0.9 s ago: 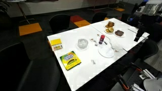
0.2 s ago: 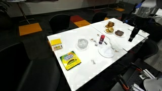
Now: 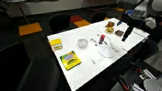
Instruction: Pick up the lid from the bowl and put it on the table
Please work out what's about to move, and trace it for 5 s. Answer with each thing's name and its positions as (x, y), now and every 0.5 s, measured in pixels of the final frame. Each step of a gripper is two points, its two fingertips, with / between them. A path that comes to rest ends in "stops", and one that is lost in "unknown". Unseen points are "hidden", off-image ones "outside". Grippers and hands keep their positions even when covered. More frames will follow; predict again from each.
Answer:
gripper: (126, 36)/(123, 40) (112, 35)/(109, 39) (102, 35)/(99, 38) (98, 36)/(95, 39) (97, 36)/(94, 40) (93, 37)/(90, 41) (90, 37)/(88, 41) (87, 37)/(85, 41) (84, 38)/(83, 41) (83, 39)/(83, 41) (83, 39)/(82, 40)

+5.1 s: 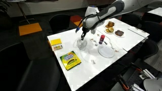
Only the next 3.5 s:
clear glass lid: (82, 42) (85, 39) (91, 37) (94, 39) (94, 41) (93, 43) (92, 44) (91, 44)
gripper: (83, 39)/(82, 40) (84, 36)/(84, 37) (92, 34)/(92, 34) (96, 35)/(96, 36) (95, 38)/(94, 38) (93, 39)/(93, 40) (92, 41)/(91, 42) (92, 41)/(91, 43)

